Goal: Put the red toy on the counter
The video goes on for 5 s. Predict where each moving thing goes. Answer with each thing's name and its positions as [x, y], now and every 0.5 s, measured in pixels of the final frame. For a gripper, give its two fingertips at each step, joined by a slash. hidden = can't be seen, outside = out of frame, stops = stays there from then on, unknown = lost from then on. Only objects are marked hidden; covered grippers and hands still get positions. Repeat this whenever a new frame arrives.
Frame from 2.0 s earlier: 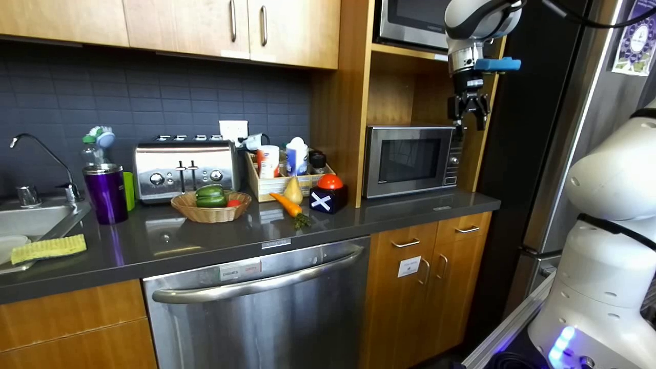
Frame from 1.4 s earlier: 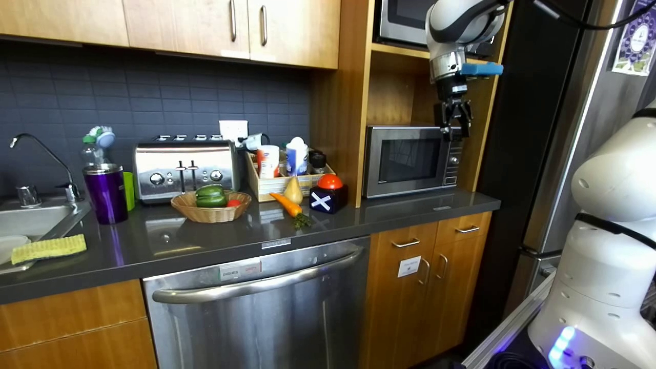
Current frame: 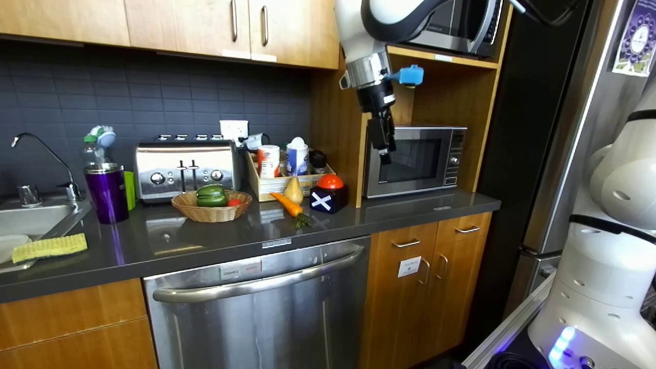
green toy pepper: [211, 198] [211, 198] [211, 198] [211, 198] [211, 198] [211, 198] [211, 198] [211, 196] [205, 199] [199, 201] [195, 202]
gripper: [390, 152]/[385, 164] [339, 151]/[335, 160] [294, 159]/[290, 168] [268, 164]/[263, 173] [257, 162]/[250, 172] [248, 172]/[240, 183] [245, 180]/[236, 190] [245, 192]/[236, 203] [241, 194]/[231, 206] [232, 189]/[223, 201] [232, 189]/[222, 201]

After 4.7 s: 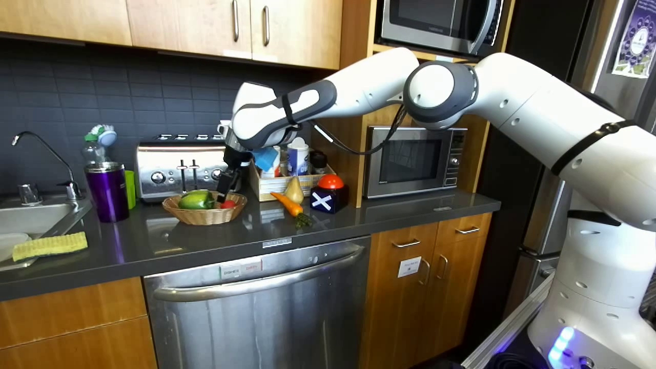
red toy strawberry: [227, 207] [227, 207] [227, 206] [226, 206] [226, 206] [226, 206] [226, 206] [224, 207] [222, 206] [222, 195] [234, 180]
gripper: [232, 188]/[222, 200] [233, 190]/[224, 202] [237, 194]/[227, 206] [231, 192]/[222, 205] [224, 186]/[216, 201] [225, 191]/[217, 207] [230, 197]/[223, 211] [231, 203]/[227, 211] [232, 202]/[228, 210] [228, 191]/[225, 199] [237, 171]/[234, 179]

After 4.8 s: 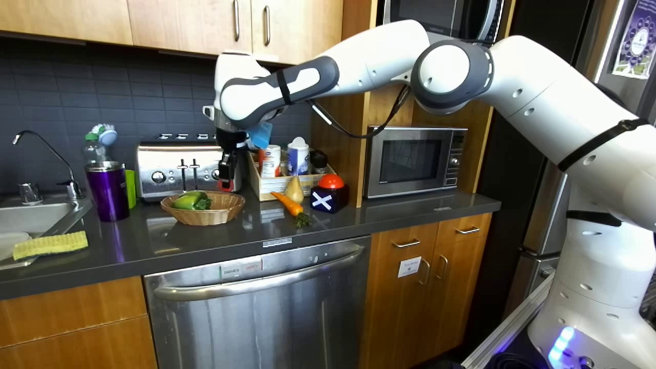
red toy strawberry: [223, 184] [249, 173] [273, 176] [287, 184] [288, 181] [292, 175] [291, 181] [284, 190] [279, 197] [278, 204] [282, 208]
gripper: [230, 178]/[227, 186] [255, 167]/[251, 174] [277, 171]/[274, 178] [290, 179]/[287, 186] [292, 176]/[288, 183] [296, 170]/[291, 176] [296, 177]/[290, 182] [288, 187]/[282, 192] [283, 192]/[278, 198] [280, 198]/[276, 205] [285, 202]/[281, 209]

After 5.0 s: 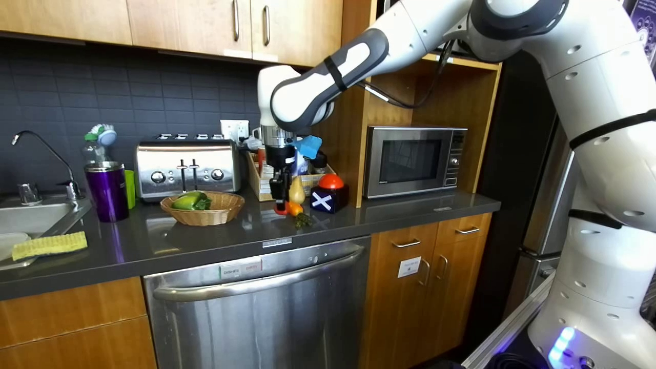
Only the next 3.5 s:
red toy strawberry: [282, 208] [282, 213] [283, 218] stops
gripper: [285, 202]/[281, 209] [286, 207]/[282, 214] [287, 215]/[283, 222] [283, 205]/[277, 216] [287, 189]/[278, 201] [320, 176]/[307, 185] [357, 170]/[341, 173] [406, 163]/[385, 169]

